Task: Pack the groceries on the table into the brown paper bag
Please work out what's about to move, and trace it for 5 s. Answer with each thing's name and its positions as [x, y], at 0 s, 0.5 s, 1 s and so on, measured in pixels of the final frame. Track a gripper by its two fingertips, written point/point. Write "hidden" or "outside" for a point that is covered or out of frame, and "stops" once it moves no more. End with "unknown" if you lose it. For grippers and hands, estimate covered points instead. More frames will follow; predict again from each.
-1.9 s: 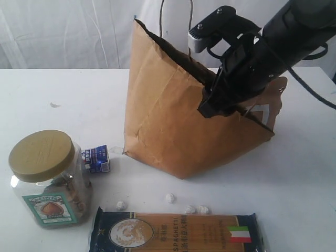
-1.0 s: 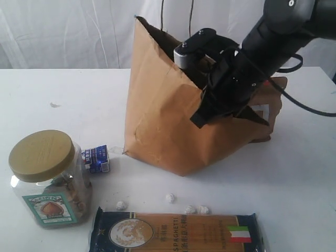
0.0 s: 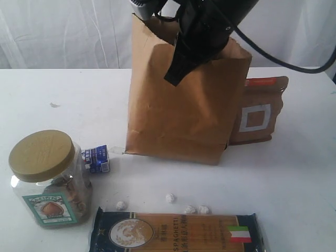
brown paper bag: [184, 93] [185, 97] [189, 97] [190, 99] [187, 101] [186, 101] [186, 101] [186, 101] [186, 102] [190, 107] [192, 107]
robot's right gripper: [182, 63]/[182, 63] [178, 76]/[184, 68] [167, 76]/[189, 50] [175, 88]/[199, 61] [170, 109]/[194, 84] [154, 97]/[182, 78] [149, 85]/[179, 68] [165, 78]/[167, 77] [168, 79]/[168, 79] [174, 77]/[175, 77] [166, 83]/[187, 72]

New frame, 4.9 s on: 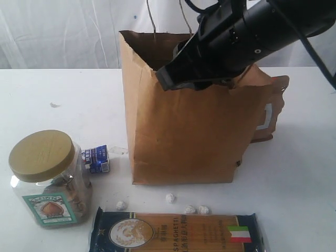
robot's left gripper: outside outside outside outside outside outside outside outside outside [43, 118]/[45, 118] outside
robot's right gripper: [167, 83]/[185, 73] [175, 84]/[196, 73] [186, 84]/[187, 84] [178, 98]/[190, 91] [176, 113]/[199, 94] [177, 128]/[195, 107] [174, 128]/[192, 108] [173, 128]/[191, 109] [173, 128]/[191, 109] [168, 117]/[187, 98] [162, 116]/[182, 98]

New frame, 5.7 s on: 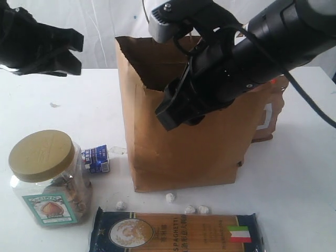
brown paper bag: [191, 111] [191, 111] [188, 110] [185, 106] [181, 100] [167, 97] [169, 96] stops
robot's left gripper: [67, 70]/[85, 66] [89, 50]/[123, 30] [128, 62]/[134, 60] [136, 38]/[138, 38] [132, 32]/[134, 32] [113, 32]/[115, 32] [115, 35]/[117, 35] [116, 35]/[117, 35] [116, 35]/[117, 35] [115, 35]/[117, 35] [109, 36]/[124, 34]
robot's right gripper: [159, 116]/[179, 99] [159, 118]/[180, 101] [159, 118]/[179, 101] [156, 103]/[175, 87] [144, 83]/[167, 64] [138, 80]/[168, 60] [133, 62]/[162, 50] [146, 55]/[149, 54] [142, 73]/[142, 73] [121, 119]/[121, 119] [106, 145]/[128, 126]

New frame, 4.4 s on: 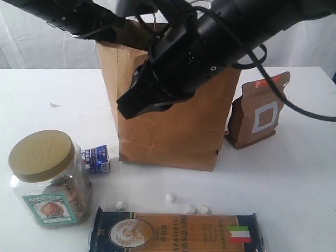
robot's left gripper: [115, 35]/[117, 35] [114, 36]/[119, 36] [104, 43]/[134, 39] [81, 16]/[115, 14] [49, 22]/[51, 22] outside outside [3, 191]/[5, 191] outside outside outside
robot's right gripper: [124, 110]/[124, 110] [110, 142]/[126, 128] [107, 152]/[130, 132] [108, 153]/[130, 133] [114, 146]/[136, 123] [142, 182]/[163, 151] [147, 192]/[168, 162] [136, 193]/[159, 156] [91, 188]/[123, 148] [84, 135]/[92, 128] [107, 72]/[107, 72]

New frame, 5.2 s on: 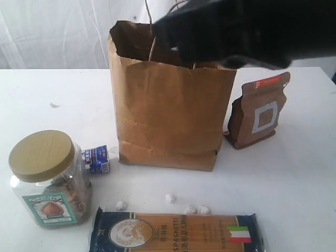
robot's left gripper: outside outside outside outside outside outside outside outside outside outside/[32, 168] [19, 127]/[68, 141]
robot's right gripper: [162, 34]/[162, 34] [282, 120]/[282, 120] outside outside outside stops

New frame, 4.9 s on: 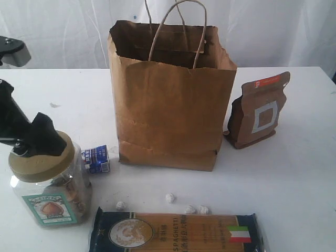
clear nut jar with gold lid: [50, 178] [50, 178] [50, 178] [47, 166] [42, 149] [38, 111] [38, 7] hidden [149, 1] [156, 27] [149, 51]
robot's left gripper: [18, 131]/[67, 145] [14, 140]/[61, 157] [14, 143]/[61, 161] [19, 143]/[63, 166] [32, 143]/[73, 165] [5, 76]/[51, 103] outside outside outside outside [128, 24]/[165, 42]

